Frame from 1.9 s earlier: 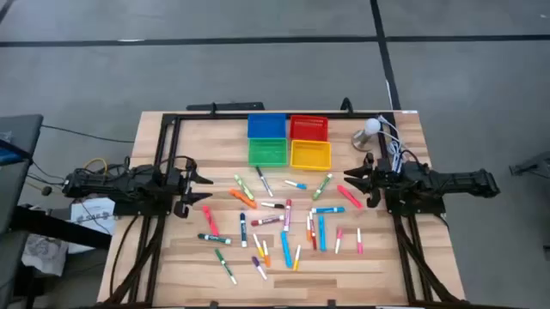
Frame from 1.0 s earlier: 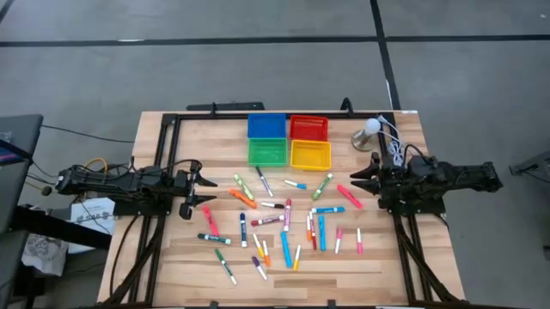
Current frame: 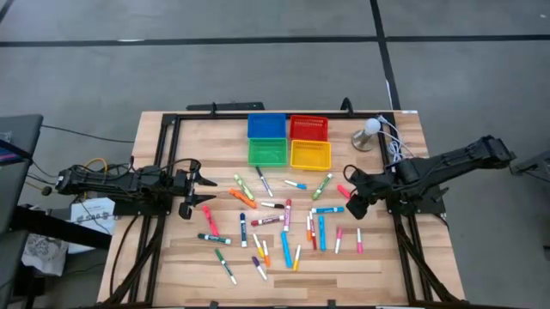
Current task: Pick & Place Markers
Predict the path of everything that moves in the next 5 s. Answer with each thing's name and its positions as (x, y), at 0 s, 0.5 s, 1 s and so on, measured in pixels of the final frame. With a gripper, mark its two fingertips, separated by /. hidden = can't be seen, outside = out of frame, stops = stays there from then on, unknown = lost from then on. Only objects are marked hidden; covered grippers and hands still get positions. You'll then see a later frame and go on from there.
robot's right gripper: (349, 206)/(352, 202) (347, 198)/(351, 195) (345, 197)/(349, 194) (343, 198)/(348, 193) (339, 199)/(348, 191) (346, 198)/(357, 189) (347, 198)/(359, 188) (346, 196)/(357, 186) (346, 195)/(358, 185) (338, 191)/(350, 184) (336, 191)/(348, 182)

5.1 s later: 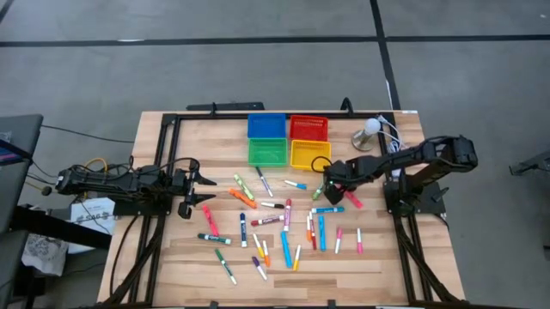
pink marker: (350, 197) (351, 197) (350, 197) (351, 197) (350, 197) (349, 197) (354, 193) (341, 187) (322, 181) (320, 189) (317, 173)
robot's right gripper: (337, 192)/(348, 183) (336, 195)/(346, 184) (339, 196)/(350, 187) (344, 202)/(356, 193) (344, 200)/(356, 196) (349, 197)/(352, 196) (353, 195)/(356, 193) (341, 183)/(344, 182) (316, 180)/(317, 178) (318, 193)/(317, 191) (314, 175)/(315, 173)

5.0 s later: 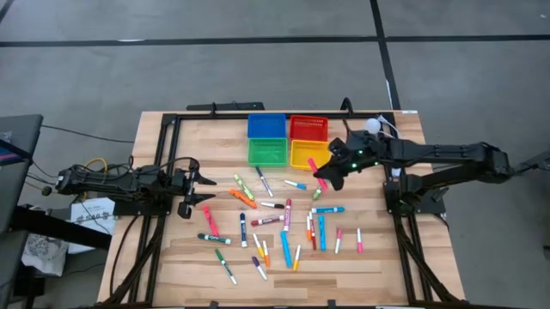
pink marker: (317, 173) (308, 160) (309, 151) (311, 155) stops
robot's right gripper: (314, 175)/(315, 173) (304, 162)/(306, 159) (308, 151)/(309, 148) (309, 157)/(310, 154) (310, 158)/(311, 155) (310, 159)/(311, 153) (298, 151)/(300, 145) (295, 156)/(296, 150) (292, 180)/(291, 174) (306, 182)/(306, 175) (322, 195)/(322, 189)

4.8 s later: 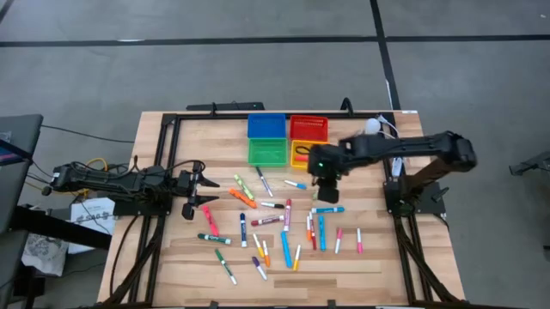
blue marker: (321, 233) (321, 233) (321, 233) (321, 233) (321, 233) (321, 233) (321, 233) (323, 232) (324, 233) (324, 228) (320, 215)
robot's right gripper: (318, 185)/(319, 178) (323, 211)/(324, 204) (323, 222)/(325, 215) (324, 229)/(330, 220) (321, 233)/(333, 227) (315, 229)/(327, 224) (316, 233)/(328, 228) (321, 230)/(330, 226) (323, 228)/(326, 227) (319, 226)/(322, 225) (320, 208)/(322, 205)

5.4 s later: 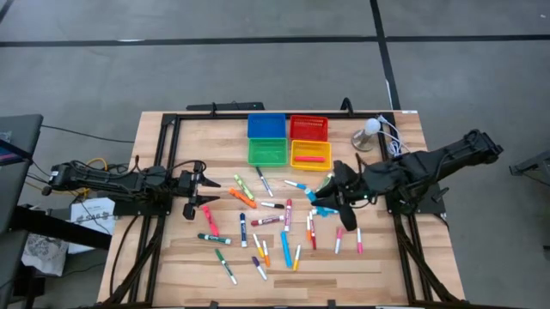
blue marker: (315, 203) (315, 194) (315, 160) (310, 147) (310, 146) hidden hidden hidden hidden (310, 150) (310, 150)
robot's right gripper: (313, 202)/(313, 198) (312, 192)/(312, 188) (311, 159)/(313, 156) (304, 146)/(305, 143) (305, 147)/(306, 143) (305, 153)/(306, 150) (306, 154)/(307, 150) (305, 155)/(307, 148) (301, 151)/(301, 149) (313, 168)/(313, 167) (324, 170)/(324, 170)

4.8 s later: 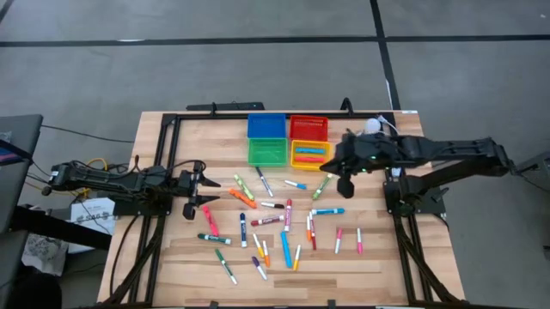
robot's left gripper: (222, 187)/(220, 198) (222, 186)/(220, 197) (221, 184)/(219, 195) (225, 184)/(222, 194) (250, 205)/(248, 213) (253, 205)/(254, 210) (237, 207)/(242, 208) (218, 203)/(225, 203) (224, 210)/(230, 209) (226, 215)/(233, 214) (204, 222)/(213, 222)
robot's right gripper: (321, 169)/(321, 169) (328, 174)/(328, 174) (342, 172)/(342, 172) (360, 164)/(360, 164) stops

